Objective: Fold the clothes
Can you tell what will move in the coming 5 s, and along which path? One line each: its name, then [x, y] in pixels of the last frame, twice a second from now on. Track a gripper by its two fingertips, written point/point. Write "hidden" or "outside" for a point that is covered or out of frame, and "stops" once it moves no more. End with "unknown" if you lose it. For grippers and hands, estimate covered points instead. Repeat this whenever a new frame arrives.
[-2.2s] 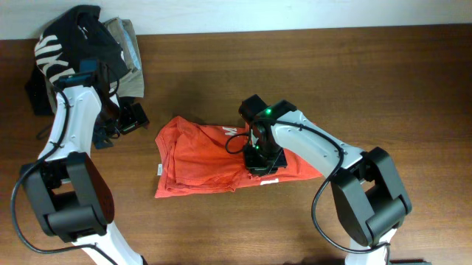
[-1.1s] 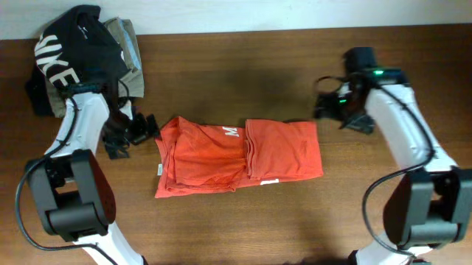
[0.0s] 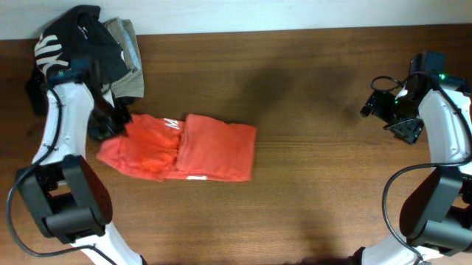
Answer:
red T-shirt with white lettering: [181, 148] [201, 149] [212, 153] [219, 152] [226, 152] [226, 153] [226, 150] [226, 151] [227, 150] [228, 150] [233, 154]
robot's left gripper: [127, 137]/[127, 137] [187, 125]/[187, 125] [229, 147]/[230, 147] [257, 142]/[271, 145] [214, 117]/[241, 120] [234, 126]/[249, 127] [252, 105]/[252, 105] [263, 117]/[294, 122] [213, 139]/[243, 147] [238, 164]/[238, 164] [249, 181]/[265, 187]

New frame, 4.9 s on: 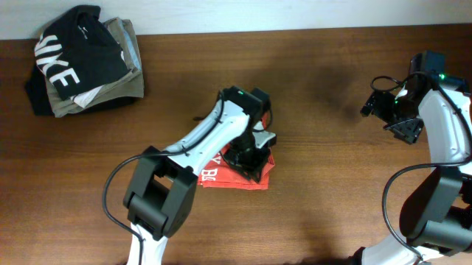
red T-shirt with white lettering: [233, 154] [233, 156] [235, 156] [242, 156] [248, 152] [256, 151] [263, 150] [245, 131] [192, 83] [138, 35] [117, 32]
robot's left gripper: [250, 179]/[258, 181] [246, 124]/[269, 132] [256, 149]/[271, 153] [286, 140]/[300, 145] [208, 110]/[242, 115] [202, 150]/[223, 145] [231, 140]/[245, 135] [245, 139]/[247, 139] [183, 63]/[185, 63] [108, 20]/[110, 19] [77, 24]/[79, 23]

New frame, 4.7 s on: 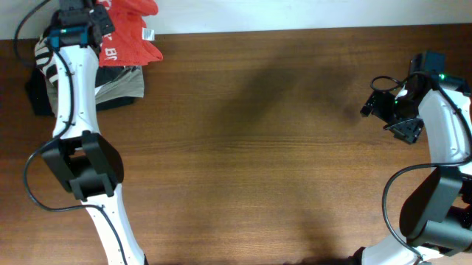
red T-shirt with white lettering: [125, 31] [109, 33] [96, 35] [93, 41] [89, 46] [92, 47] [94, 48] [88, 48] stops
robot's left gripper: [90, 17]/[92, 16] [71, 23]/[73, 22] [54, 15]/[56, 13] [29, 47]/[39, 40] [32, 27]/[37, 24] [56, 44]/[70, 37] [89, 38]/[100, 33] outside [68, 57]/[108, 40] [70, 63]/[110, 45] [70, 63]/[110, 45]
robot's right gripper: [364, 115]/[394, 135] [364, 115]/[394, 135] [364, 115]/[394, 135] [364, 115]/[394, 135] [364, 115]/[394, 135] [364, 115]/[394, 135] [364, 115]/[394, 135] [364, 113]/[394, 133] [367, 112]/[402, 132] [374, 151]/[416, 163] [337, 147]/[374, 146]

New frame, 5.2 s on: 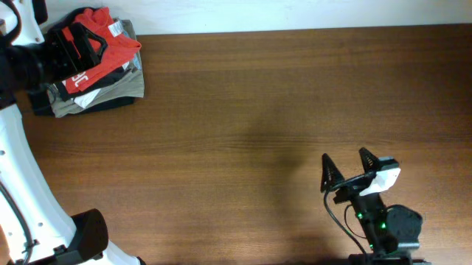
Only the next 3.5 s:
robot's left gripper: [70, 63]/[110, 45] [70, 63]/[110, 45] [70, 63]/[110, 45] [71, 66]/[110, 48] [112, 105]/[157, 107] [123, 153]/[167, 162] [117, 168]/[158, 168] [117, 168]/[158, 168]
robot's right gripper: [326, 154]/[361, 148] [334, 156]/[371, 152] [331, 160]/[368, 159] stops

